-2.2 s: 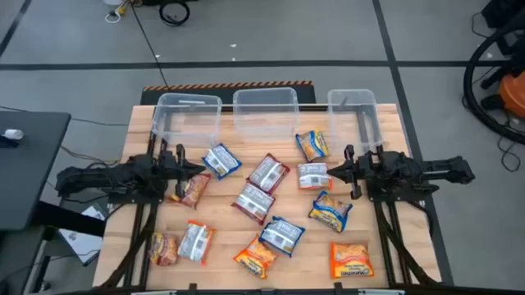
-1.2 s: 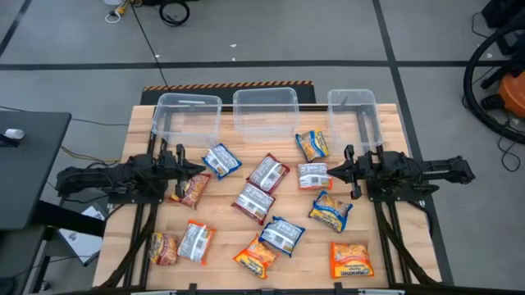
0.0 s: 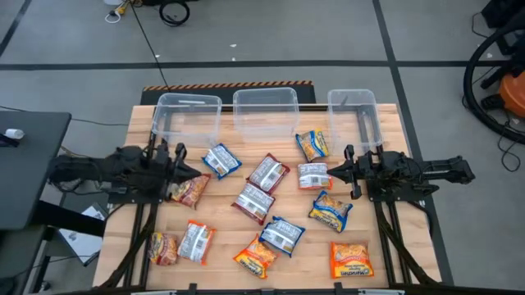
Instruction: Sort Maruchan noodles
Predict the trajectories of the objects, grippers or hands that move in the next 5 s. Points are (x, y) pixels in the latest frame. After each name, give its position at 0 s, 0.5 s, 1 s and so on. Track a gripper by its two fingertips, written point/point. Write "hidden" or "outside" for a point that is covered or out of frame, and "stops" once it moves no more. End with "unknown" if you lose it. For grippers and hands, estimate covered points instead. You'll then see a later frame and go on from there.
blue ramen packet: (282, 235) (282, 235) (282, 235) (282, 235) (282, 235) (283, 235) (280, 236) (272, 212) (233, 162) (195, 119) (193, 122)
robot's left gripper: (203, 174)/(203, 175) (247, 199)/(246, 200) (261, 225)/(264, 230) (258, 243)/(261, 247) (261, 228)/(269, 233) (263, 234)/(269, 237) (267, 237)/(267, 237) (267, 212)/(267, 213) (228, 153)/(228, 153) (184, 115)/(184, 115) (194, 116)/(194, 116)
robot's right gripper: (327, 172)/(327, 171) (327, 172)/(327, 171) (328, 168)/(328, 167) (332, 152)/(332, 151) stops

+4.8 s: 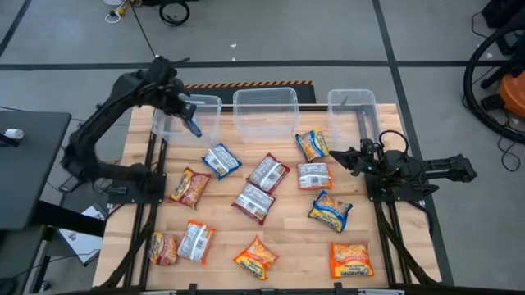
blue ramen packet: (189, 122) (200, 123) (197, 123) (190, 122) (183, 122) (182, 122) (177, 121) (176, 121) stops
robot's left gripper: (188, 113)/(188, 114) (202, 118)/(202, 119) (214, 118)/(214, 118) (204, 119)/(204, 119) (179, 117)/(179, 117) (175, 113)/(175, 113) (171, 119)/(171, 119) (167, 113)/(167, 113) (166, 118)/(166, 119) (162, 117)/(162, 117) (163, 122)/(165, 123)
robot's right gripper: (329, 151)/(329, 151) (330, 147)/(330, 147) (331, 146)/(331, 145) (331, 146)/(331, 145) (331, 146)/(331, 145) (331, 146)/(331, 146) (330, 148)/(330, 148) (327, 157)/(327, 157) (327, 160)/(327, 160) stops

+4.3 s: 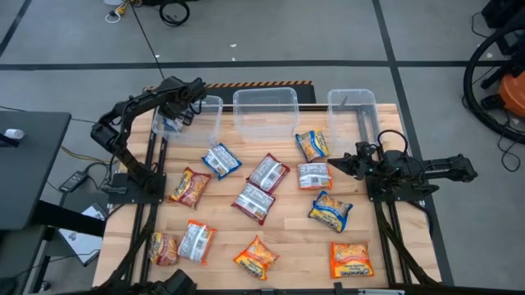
blue ramen packet: (221, 161) (222, 161) (222, 162) (222, 162) (222, 162) (222, 162) (222, 162) (222, 162) (222, 162) (223, 163) (204, 125)
robot's left gripper: (162, 114)/(162, 114) (163, 120)/(164, 121) (160, 125)/(165, 127) (166, 116)/(172, 118) (224, 139)/(229, 143) (241, 183)/(243, 189) (231, 166)/(233, 176) (227, 168)/(230, 177) (227, 168)/(229, 173) (231, 167)/(232, 167) (202, 120)/(202, 120)

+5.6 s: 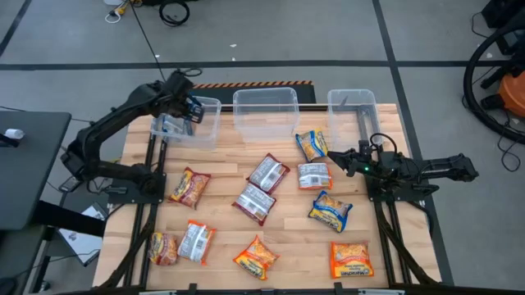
blue ramen packet: (188, 116) (184, 118) (182, 120) (180, 122) (178, 123) (178, 124) (178, 124) hidden hidden hidden hidden
robot's left gripper: (189, 111)/(189, 112) (179, 117)/(179, 117) (174, 120)/(176, 122) (170, 122)/(173, 123) (169, 127)/(170, 128) (184, 119)/(186, 119) (221, 124)/(223, 124) (226, 135)/(227, 136) (226, 137)/(227, 138) (226, 134)/(227, 135) (239, 135)/(240, 136)
robot's right gripper: (327, 153)/(327, 152) (327, 153)/(327, 152) (327, 153)/(327, 152) (327, 153)/(327, 152) (327, 153)/(327, 152) (327, 153)/(327, 152) (315, 161)/(317, 158) (312, 167)/(312, 162) (320, 163)/(319, 156) (317, 159)/(317, 153) (315, 159)/(315, 158)

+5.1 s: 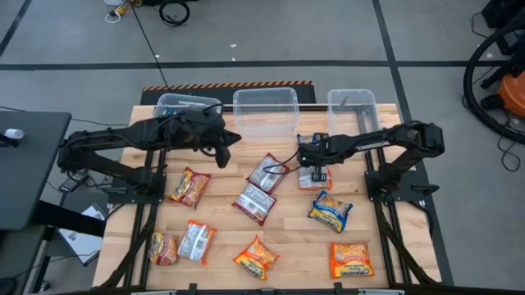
blue ramen packet: (313, 147) (301, 168) (291, 186) (288, 189) (285, 189) (262, 157) (223, 114) (197, 110) (191, 114) (192, 121) (194, 123)
robot's left gripper: (240, 137)/(241, 139) (249, 163)/(249, 164) (280, 178)/(280, 189) (285, 176)/(285, 190) (285, 182)/(285, 184) (263, 161)/(263, 162) (193, 102)/(193, 102) (189, 110)/(189, 110) (189, 115)/(189, 115) (188, 123)/(189, 123) (190, 126)/(195, 124)
robot's right gripper: (313, 158)/(313, 158) (301, 164)/(301, 164) (294, 183)/(294, 183) (290, 185)/(290, 185) (289, 184)/(289, 183) (293, 162)/(294, 156) (307, 151)/(308, 143) (304, 159)/(306, 153) stops

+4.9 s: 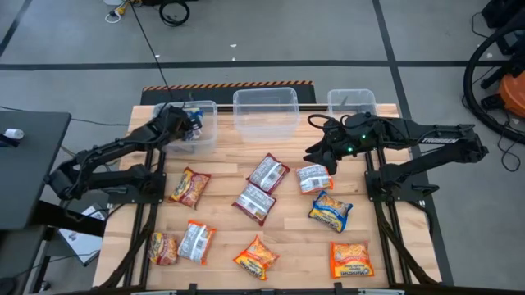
blue ramen packet: (193, 122) (199, 125) (202, 127) (201, 127) (201, 127) (198, 127) (194, 129) (190, 130) (190, 131) (193, 132) (197, 133)
robot's left gripper: (187, 125)/(191, 123) (202, 129)/(207, 128) (204, 126)/(210, 125) (208, 123)/(208, 123) (213, 115)/(213, 115) (193, 125)/(193, 125) (178, 126)/(178, 126) (176, 141)/(176, 141) (173, 135)/(175, 135) (201, 130)/(202, 130) (204, 139)/(212, 137)
robot's right gripper: (303, 159)/(306, 152) (303, 159)/(306, 152) (303, 159)/(306, 152) (303, 159)/(306, 152) (303, 159)/(306, 153) (303, 158)/(306, 152) (296, 163)/(300, 156) (292, 166)/(296, 159) stops

